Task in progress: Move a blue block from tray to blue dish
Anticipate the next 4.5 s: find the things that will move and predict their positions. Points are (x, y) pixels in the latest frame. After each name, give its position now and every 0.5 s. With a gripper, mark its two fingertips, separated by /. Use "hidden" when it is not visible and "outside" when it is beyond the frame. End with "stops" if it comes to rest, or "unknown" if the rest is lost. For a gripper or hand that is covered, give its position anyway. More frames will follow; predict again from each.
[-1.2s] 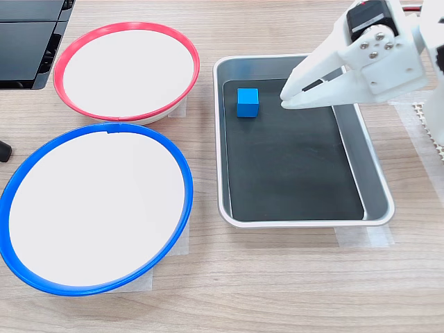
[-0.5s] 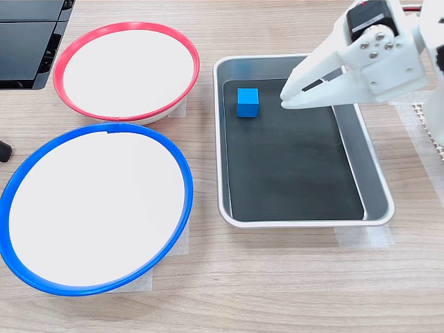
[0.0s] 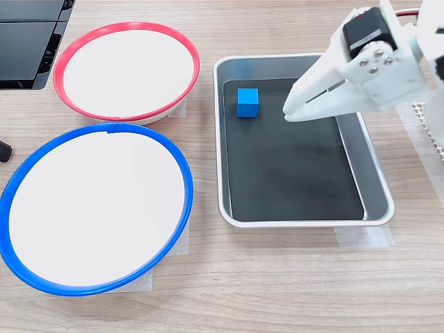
blue block: (248, 103) (248, 103) (246, 103) (271, 115) (273, 115) (238, 117) (160, 146) (118, 209) (101, 234) (101, 234)
white robot gripper: (284, 111)/(286, 118) (249, 77)/(287, 87) (221, 91)/(257, 91) (255, 102)/(266, 100) (260, 114)/(279, 107) (224, 129)/(251, 121) (152, 114)/(183, 113) (136, 65)/(153, 74) (212, 72)/(217, 82) (276, 94)/(277, 102)

